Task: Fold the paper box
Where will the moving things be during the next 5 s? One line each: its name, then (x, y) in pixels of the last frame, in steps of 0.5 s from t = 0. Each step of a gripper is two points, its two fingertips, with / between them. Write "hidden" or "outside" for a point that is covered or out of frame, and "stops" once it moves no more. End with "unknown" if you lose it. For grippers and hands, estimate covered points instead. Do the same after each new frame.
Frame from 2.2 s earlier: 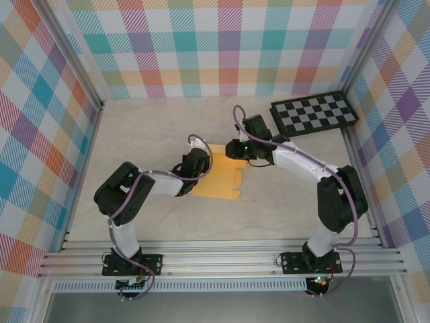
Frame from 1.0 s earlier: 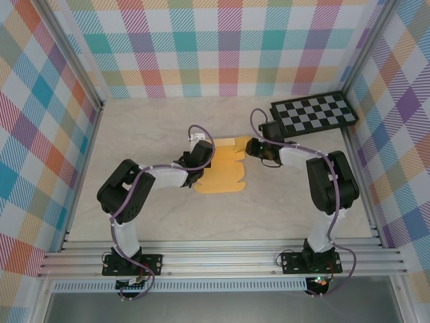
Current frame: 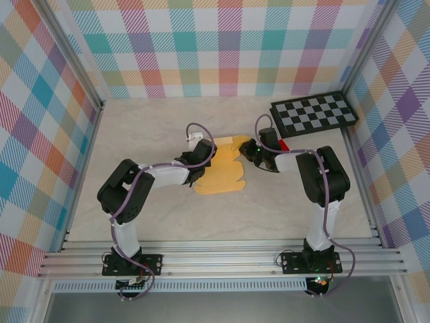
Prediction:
robot's right gripper: (239, 149)/(240, 150) (229, 155)/(230, 155) (231, 159)/(232, 159) (232, 159)/(233, 159) (249, 149)/(251, 150) (257, 144)/(261, 142) (246, 148)/(249, 144) (242, 151)/(244, 147) (238, 148)/(241, 145) (235, 150)/(239, 147) (233, 153)/(237, 150)

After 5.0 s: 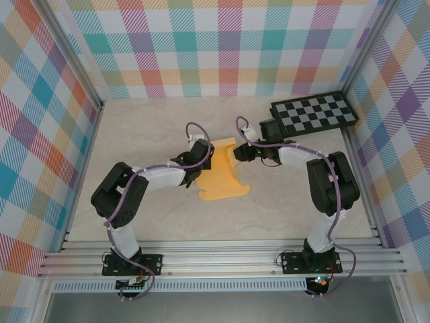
yellow paper box: (220, 170) (222, 168) (224, 166) (226, 165) (225, 166) (225, 167) (224, 167) (224, 168) (225, 169) (226, 169) (229, 170)
robot's right gripper: (233, 153)/(237, 150) (232, 155)/(237, 150) (231, 151)/(236, 146) (235, 144)/(235, 143) (235, 143)/(236, 143) (234, 155)/(241, 152) (238, 153)/(243, 149) (234, 147)/(235, 146) (232, 148)/(233, 148) (235, 149)/(235, 149) (237, 149)/(239, 149)

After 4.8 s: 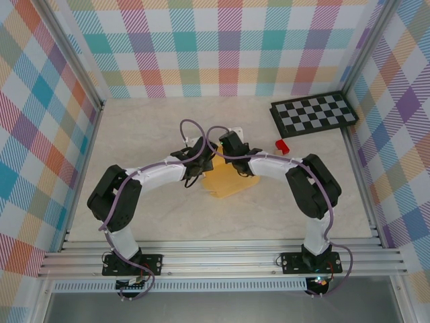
yellow paper box: (227, 169) (230, 172) (230, 173) (230, 173) (227, 173) (222, 174) (220, 176) (220, 178) (221, 177) stops
robot's left gripper: (201, 162)/(202, 162) (204, 161)/(205, 161) (205, 160)/(206, 160) (205, 159)/(206, 159) (203, 158)/(204, 158) (201, 159)/(202, 160) (201, 159)/(202, 159) (201, 162)/(202, 162) (199, 165)/(210, 167) (187, 152)/(197, 150) (193, 169)/(202, 173)
robot's right gripper: (236, 149)/(237, 148) (240, 159)/(246, 158) (242, 158)/(243, 158) (241, 156)/(246, 156) (239, 157)/(247, 155) (243, 150)/(251, 149) (237, 151)/(243, 151) (239, 156)/(241, 156) (242, 155)/(244, 156) stops

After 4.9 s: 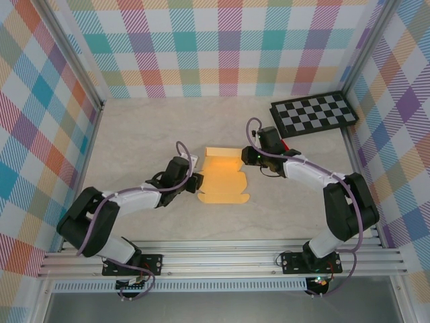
yellow paper box: (223, 176) (220, 174) (220, 170) (220, 165) (220, 162) (220, 162) (221, 162) (221, 162) (220, 161) stops
robot's left gripper: (190, 173)/(200, 176) (200, 158)/(206, 161) (202, 155)/(208, 158) (204, 149)/(205, 149) (203, 150)/(204, 150) (199, 156)/(207, 158) (189, 144)/(200, 145) (198, 140)/(207, 138) (203, 140)/(205, 139) stops
robot's right gripper: (243, 155)/(246, 155) (242, 156)/(245, 156) (237, 157)/(240, 157) (235, 159)/(238, 160) (233, 160)/(239, 160) (239, 133)/(247, 134) (237, 139)/(244, 139) (236, 140)/(243, 140) stops

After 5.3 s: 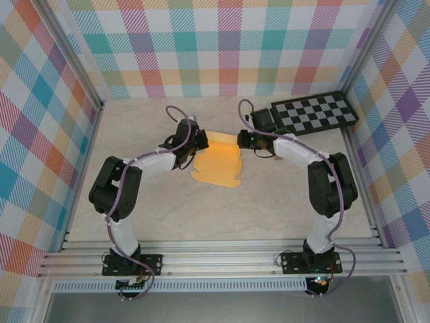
yellow paper box: (219, 159) (220, 159) (220, 158) (220, 157) (220, 158) (227, 143) (258, 143) (271, 161) (265, 167) stops
robot's left gripper: (204, 138)/(205, 138) (203, 138)/(204, 138) (188, 140)/(193, 140) (174, 172)/(179, 170) (173, 170)/(178, 169) (166, 166)/(171, 165) (149, 167)/(156, 166) (148, 172)/(155, 171) (145, 175)/(152, 174) (156, 169)/(164, 168) (219, 157)/(228, 160)
robot's right gripper: (239, 141)/(241, 141) (240, 141)/(245, 141) (248, 154)/(253, 153) (240, 171)/(246, 172) (238, 166)/(241, 167) (244, 146)/(244, 146) (263, 132)/(263, 132) (260, 149)/(260, 149) (231, 163)/(224, 156) (247, 144)/(249, 130) (293, 154)/(312, 149)

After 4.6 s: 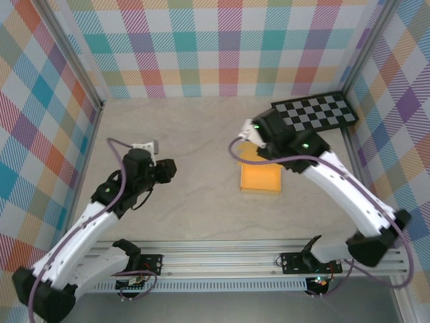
yellow paper box: (263, 167) (263, 167) (256, 164) (249, 162) (241, 161) (241, 164) (238, 164) (235, 166) (232, 169) (230, 169) (227, 168)
robot's left gripper: (166, 165)/(174, 164) (226, 158)/(234, 161) (241, 152)/(245, 155) (244, 153)/(244, 153) (224, 149)/(224, 150) (223, 150)/(223, 150) (220, 151)/(220, 151) (219, 151)/(219, 152) (218, 150)/(218, 150) (215, 153)/(216, 153) (209, 153)/(209, 154)
robot's right gripper: (266, 143)/(273, 129) (291, 156)/(309, 153) (282, 153)/(299, 151) (277, 160)/(294, 159) (272, 159)/(281, 157) (260, 158)/(268, 154) (265, 131)/(279, 136) (254, 150)/(268, 161) (241, 151)/(252, 165) (239, 149)/(250, 164) (246, 157)/(257, 172)

